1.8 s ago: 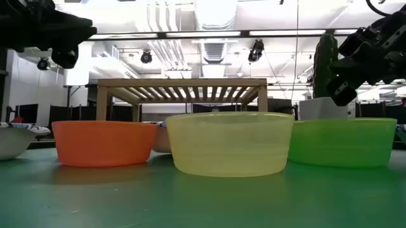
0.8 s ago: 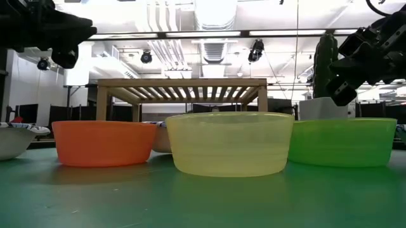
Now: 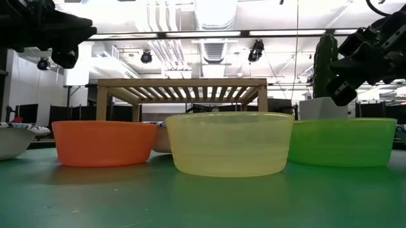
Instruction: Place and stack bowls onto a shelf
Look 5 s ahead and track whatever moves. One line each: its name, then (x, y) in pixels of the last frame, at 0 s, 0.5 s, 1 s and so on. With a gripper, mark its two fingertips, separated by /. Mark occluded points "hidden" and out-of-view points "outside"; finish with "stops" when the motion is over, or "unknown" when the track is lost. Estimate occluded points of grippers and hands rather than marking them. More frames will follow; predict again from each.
robot's left gripper: (95, 29)/(91, 24) (95, 29)/(91, 24) (95, 29)/(91, 24) (95, 29)/(91, 24) (95, 29)/(91, 24) (95, 29)/(91, 24) (93, 11)/(89, 4) (92, 6)/outside (93, 7)/(89, 0) (95, 11)/(92, 4) (95, 11)/(92, 4)
robot's right gripper: (329, 81)/(329, 81) (329, 81)/(329, 81) (329, 81)/(329, 81) (329, 81)/(329, 81) (325, 83)/(325, 83) (325, 83)/(325, 83) (323, 44)/(323, 45) (320, 1)/(320, 2) (298, 30)/(298, 30) outside (335, 31)/(335, 31)

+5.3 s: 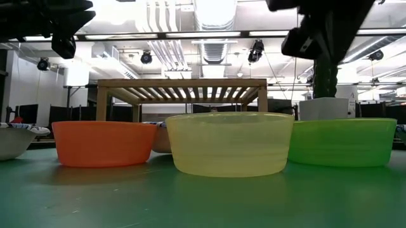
green plastic bowl: (340, 142) (340, 142) (340, 142) (340, 142) (340, 142) (333, 133) (327, 123) (281, 43) (226, 21) (213, 56) (209, 71)
yellow plastic bowl: (230, 144) (230, 144) (230, 144) (230, 144) (230, 144) (230, 144) (230, 144) (219, 144) stops
robot's right gripper: (338, 68)/(338, 68) (296, 111)/(296, 111) (318, 88)/(315, 90) (321, 78)/(311, 94) (325, 143)/(318, 145) (327, 136)/(325, 137) (325, 111)/(325, 111) outside outside (206, 51)/(206, 51) (205, 64)/(206, 64)

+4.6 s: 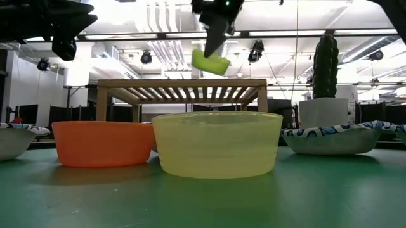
green plastic bowl: (211, 63) (209, 73) stops
patterned paper bowl: (3, 141) (3, 141) (3, 141) (3, 141) (3, 141) (3, 141) (3, 141) (3, 141) (8, 142) (48, 99) (96, 45)
robot's left gripper: (96, 15)/(93, 8) (96, 15)/(93, 9) (96, 15)/(93, 9) (106, 29)/(103, 22) (94, 22)/(94, 10) outside outside outside outside outside outside
robot's right gripper: (206, 57)/(206, 57) (205, 64)/(206, 64) (209, 39)/(211, 39) outside/(229, 1) (259, 26)/(256, 31) (260, 28)/(257, 32) (261, 27)/(258, 32) (262, 28)/(258, 33) (262, 28)/(258, 33) (262, 29)/(258, 34) (265, 37)/(261, 42)

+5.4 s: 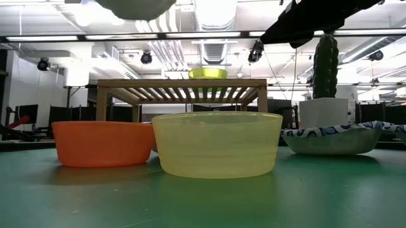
patterned paper bowl: (135, 1) (140, 24) (144, 46) (148, 62) (148, 69) (150, 73) stops
robot's left gripper: outside (129, 21)/(129, 21) (143, 44)/(143, 44) (140, 59)/(140, 59) (142, 59)/(143, 60) (140, 46)/(141, 45) outside (123, 15)/(115, 8) (114, 25)/(108, 21) (110, 3)/outside outside
robot's right gripper: (265, 37)/(261, 41) (265, 37)/(261, 41) (265, 39)/(261, 42) (265, 40)/(261, 43) (265, 40)/(261, 43) (265, 40)/(261, 44) (264, 39)/(261, 45) (246, 29)/(246, 36) (236, 18)/(238, 24) outside (205, 4)/(208, 13)

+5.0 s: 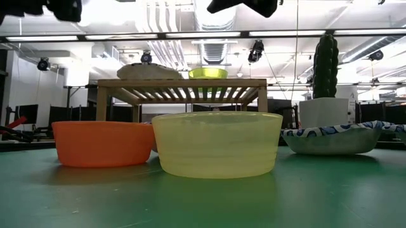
yellow plastic bowl: (217, 144) (217, 144) (217, 144) (217, 144) (221, 144) (226, 144) (231, 144) (225, 117) (215, 83) (207, 57) (208, 65)
robot's left gripper: outside (91, 6)/outside (94, 12)/(87, 5) (99, 23)/(94, 17) (102, 31)/(101, 29) stops
robot's right gripper: (205, 4)/(208, 13) (201, 27)/(205, 36) (207, 31)/(211, 40) (219, 45)/(224, 53) (227, 67)/(234, 78) (233, 107)/(239, 114) (235, 147)/(238, 148) (215, 61)/(215, 61) (219, 37)/(219, 37) (217, 64)/(217, 65) (217, 56)/(222, 59)

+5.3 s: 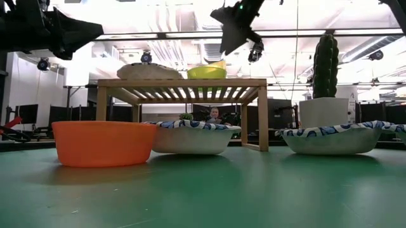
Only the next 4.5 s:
patterned paper bowl: (190, 137) (190, 137) (190, 137) (190, 137) (190, 137) (190, 137) (190, 137) (190, 137) (198, 124) (208, 108)
robot's left gripper: (102, 30)/(101, 27) (102, 30)/(101, 27) (103, 36)/(102, 33) (106, 24)/(102, 17) (128, 24)/(125, 16) (163, 47)/(162, 42) (185, 65)/(186, 61) (200, 110)/(203, 115) (197, 133)/(199, 137) (221, 100)/(221, 100)
robot's right gripper: (222, 53)/(226, 54) (219, 66)/(219, 66) (220, 38)/(220, 38) (252, 10)/(252, 10) (275, 23)/(275, 23) (305, 19)/(304, 19) (313, 9)/(313, 9) stops

